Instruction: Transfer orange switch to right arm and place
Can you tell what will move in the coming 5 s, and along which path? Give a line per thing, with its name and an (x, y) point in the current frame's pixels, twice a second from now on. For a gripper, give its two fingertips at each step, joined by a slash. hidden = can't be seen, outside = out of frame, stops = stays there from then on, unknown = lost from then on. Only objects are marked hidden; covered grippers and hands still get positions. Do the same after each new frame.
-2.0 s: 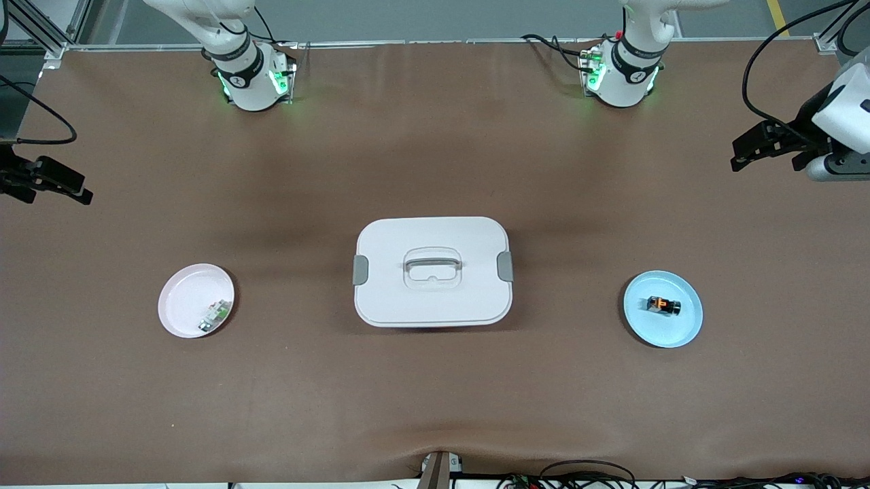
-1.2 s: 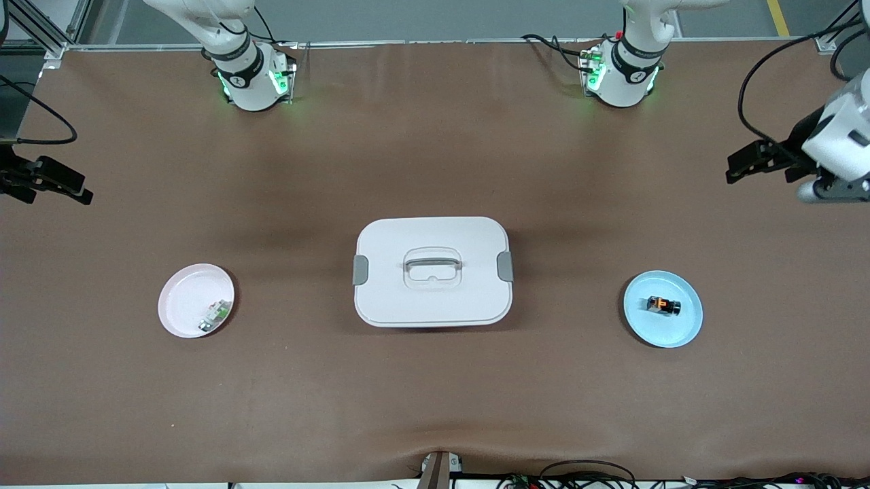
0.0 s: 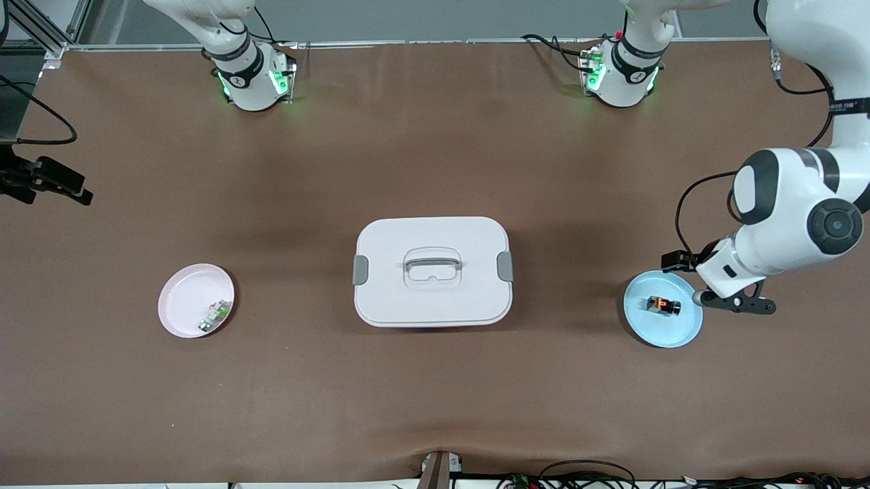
robot's left gripper: (666, 269)/(708, 274) (675, 275)/(718, 281) (708, 289)/(754, 293) (676, 307)/(717, 311) (650, 303)/(689, 308) (648, 304)/(687, 310) (647, 302)/(685, 308) (644, 300)/(681, 306) (646, 300)/(675, 304) (647, 301)/(674, 305) (663, 310)/(692, 308)

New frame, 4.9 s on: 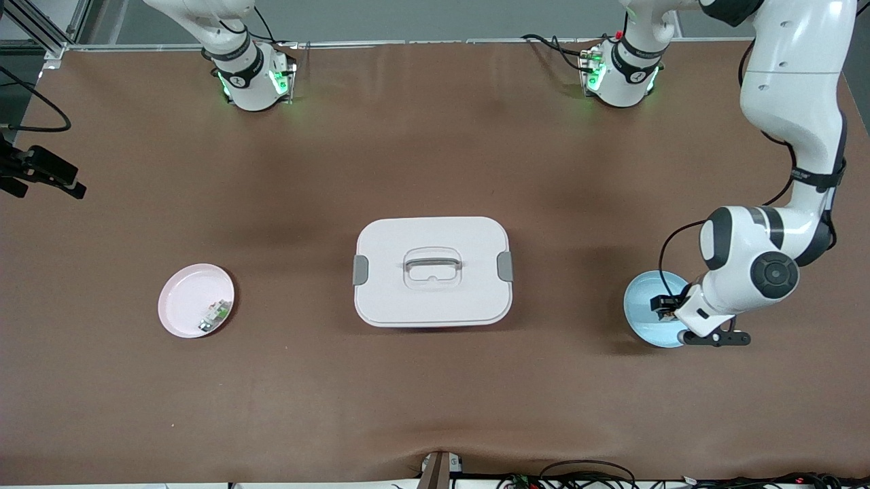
orange and black switch: (670, 312) (683, 312) (636, 297) (586, 280) (525, 260) (458, 237) (391, 214) (354, 198) stops
robot's left gripper: (659, 309)/(688, 309) (673, 309)/(699, 298) (676, 313)/(689, 291) (597, 296)/(605, 266) (501, 263)/(508, 231) (417, 251)/(413, 214) (366, 223)/(362, 188) (348, 207)/(347, 174) stops
robot's right gripper: (27, 193)/(82, 194) (9, 179)/(67, 181) (3, 170)/(61, 171) (9, 170)/(65, 172) (10, 168)/(67, 169) (17, 170)/(67, 170) (84, 179)/(120, 171) (168, 191)/(202, 175) (220, 194)/(253, 180) (282, 200)/(318, 190) (308, 202)/(344, 191)

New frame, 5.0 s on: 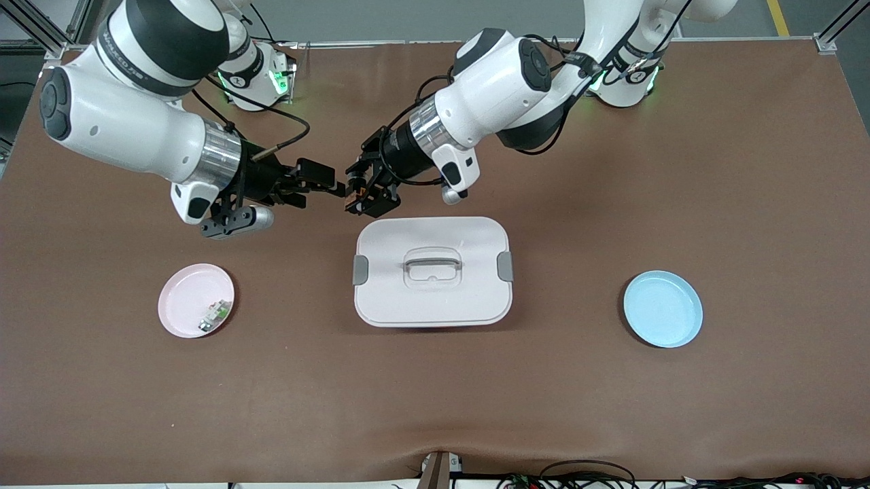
orange and black switch: (353, 198) (353, 198) (355, 198) (356, 199) (356, 200) (356, 200) (353, 202) (329, 219) (305, 236) (247, 259) (203, 278)
robot's left gripper: (349, 209)/(348, 177) (349, 209)/(348, 177) (350, 211)/(350, 179) (351, 213)/(351, 180) (351, 213)/(351, 180) (352, 213)/(351, 181) (352, 213)/(351, 181) (351, 215)/(352, 173) (368, 225)/(373, 185) (449, 236)/(472, 202) (564, 245)/(602, 232)
robot's right gripper: (307, 202)/(343, 191) (328, 195)/(364, 184) (338, 196)/(376, 185) (338, 202)/(377, 192) (341, 204)/(378, 194) (353, 203)/(373, 198) (353, 203)/(372, 198) (339, 213)/(358, 207) (296, 237)/(314, 224) (223, 268)/(238, 251) (193, 286)/(204, 268)

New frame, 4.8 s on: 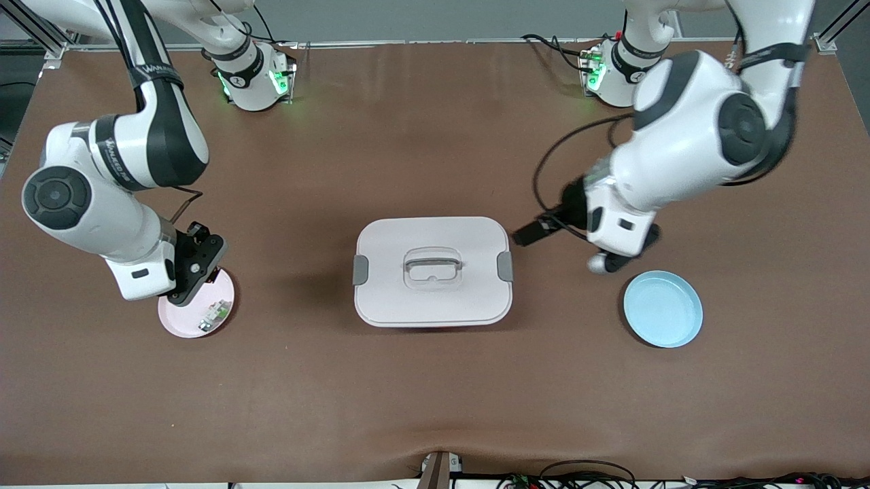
orange and black switch: (208, 274) (193, 284) (187, 291) stops
robot's left gripper: (515, 239)/(550, 217) (682, 245)/(716, 233) (796, 234)/(828, 226) (758, 250)/(800, 247) (737, 267)/(783, 265) (729, 257)/(780, 258) (724, 235)/(779, 234) (727, 221)/(781, 219) (746, 205)/(802, 203) (734, 215)/(789, 212) (730, 214)/(785, 212)
robot's right gripper: (195, 280)/(207, 261) (173, 299)/(182, 281) (179, 300)/(186, 283) (180, 303)/(186, 287) (177, 303)/(184, 287) (182, 306)/(189, 290) (172, 308)/(185, 282) (128, 281)/(152, 246) (66, 252)/(111, 225) (31, 237)/(87, 228) outside/(46, 224)

